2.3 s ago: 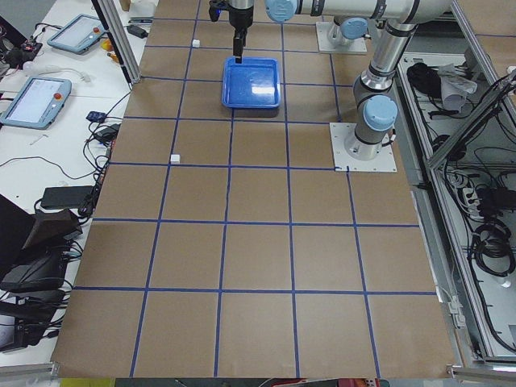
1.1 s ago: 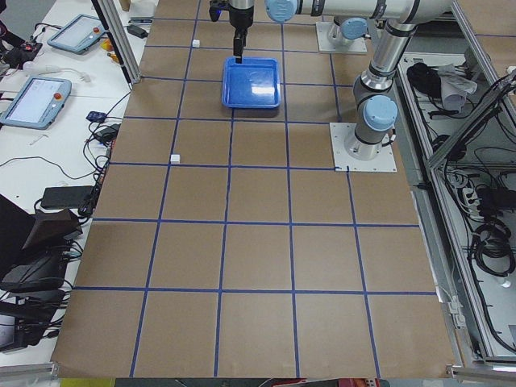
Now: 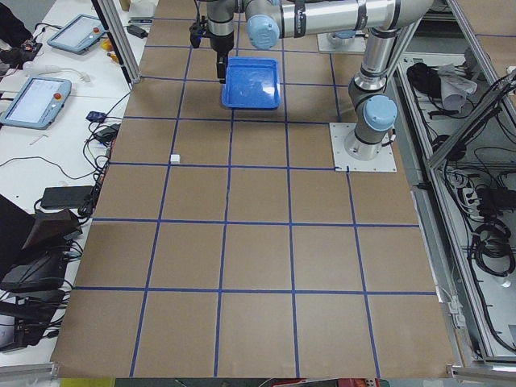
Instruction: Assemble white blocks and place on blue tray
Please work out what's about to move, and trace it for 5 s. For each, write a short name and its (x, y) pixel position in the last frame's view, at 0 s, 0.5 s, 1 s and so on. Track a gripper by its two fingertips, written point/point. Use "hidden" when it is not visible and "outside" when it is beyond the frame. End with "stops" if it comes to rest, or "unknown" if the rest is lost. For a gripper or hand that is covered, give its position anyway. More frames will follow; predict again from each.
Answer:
white block: (175, 159) (175, 159) (175, 159) (175, 159) (175, 159) (175, 159) (175, 159) (175, 159) (176, 158) (180, 149) (183, 140)
robot's left gripper: (224, 83)/(226, 65) (200, 111)/(204, 93) (182, 137)/(186, 120) (176, 159)/(179, 142) (174, 169)/(177, 152) (178, 169)/(181, 152) (175, 167)/(179, 151) (174, 165)/(178, 150) (175, 164)/(177, 154) stops
robot's right gripper: outside (220, 4)/outside (215, 12)/(205, 8) (212, 23)/(201, 19) (208, 26)/(195, 21) (205, 27)/(191, 23) (203, 30)/(189, 26) (205, 37)/(190, 34) (204, 41)/(188, 39) stops

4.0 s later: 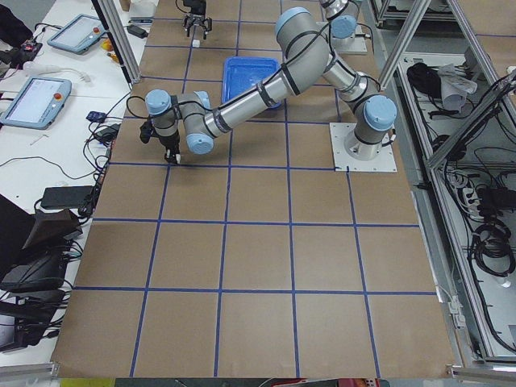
white block: (176, 159) (179, 150) (183, 141) (187, 132) (207, 109) (228, 88) (242, 83) (251, 81) stops
white block: (196, 44) (196, 44) (196, 44) (196, 44) (196, 43) (197, 42) (203, 38) (212, 37) (225, 40) (232, 47) hidden
robot's left gripper: (175, 164)/(177, 154) (175, 162)/(177, 156) (175, 161)/(176, 154) (183, 141)/(184, 135) (208, 115)/(208, 109) (229, 90)/(229, 85) (244, 83)/(244, 78) (252, 86)/(251, 81) (255, 87)/(254, 82) (255, 88)/(254, 80) (252, 88)/(249, 75)
robot's right gripper: (204, 41)/(189, 39) (202, 43)/(187, 41) (204, 44)/(188, 43) (204, 46)/(191, 45) (201, 47)/(195, 47) (200, 44)/(194, 43) (204, 38)/(197, 37) (217, 40)/(210, 40) (231, 44)/(224, 44) (237, 50)/(230, 50) (241, 55)/(234, 55)

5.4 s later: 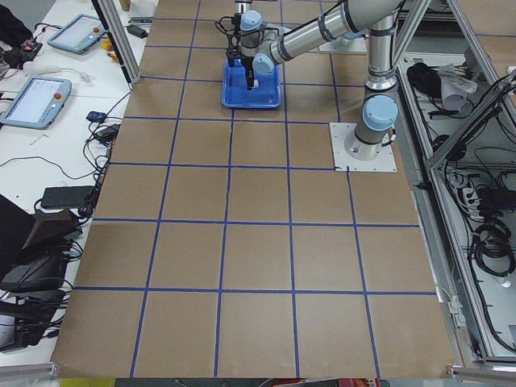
robot's left gripper: (249, 90)/(248, 77) (253, 95)/(252, 86) (254, 94)/(254, 93) (255, 91)/(255, 91) stops
robot's right gripper: (246, 61)/(238, 60) (252, 68)/(244, 68) (254, 72)/(247, 71) (254, 75)/(247, 75) (255, 77)/(248, 77) (256, 79)/(249, 79) (257, 80)/(250, 80) (257, 81)/(250, 80) (258, 80)/(249, 80) (259, 80)/(247, 79) (258, 76)/(244, 75)

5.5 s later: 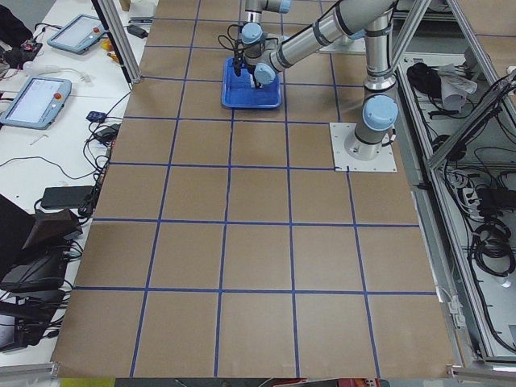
robot's left gripper: (258, 89)/(258, 89) (258, 88)/(258, 88) (258, 88)/(258, 88) (258, 88)/(258, 88) (257, 88)/(257, 88) (257, 88)/(257, 88) (257, 87)/(257, 87) (256, 87)/(256, 87) (249, 86)/(249, 85) (246, 91)/(246, 90) (246, 78)/(246, 75)
robot's right gripper: (255, 69)/(241, 67) (252, 65)/(239, 63) (254, 66)/(241, 63) (253, 62)/(240, 59) (246, 48)/(235, 44) (237, 35)/(230, 30) (237, 21)/(234, 14) (246, 10)/(244, 0) (253, 1)/outside outside outside

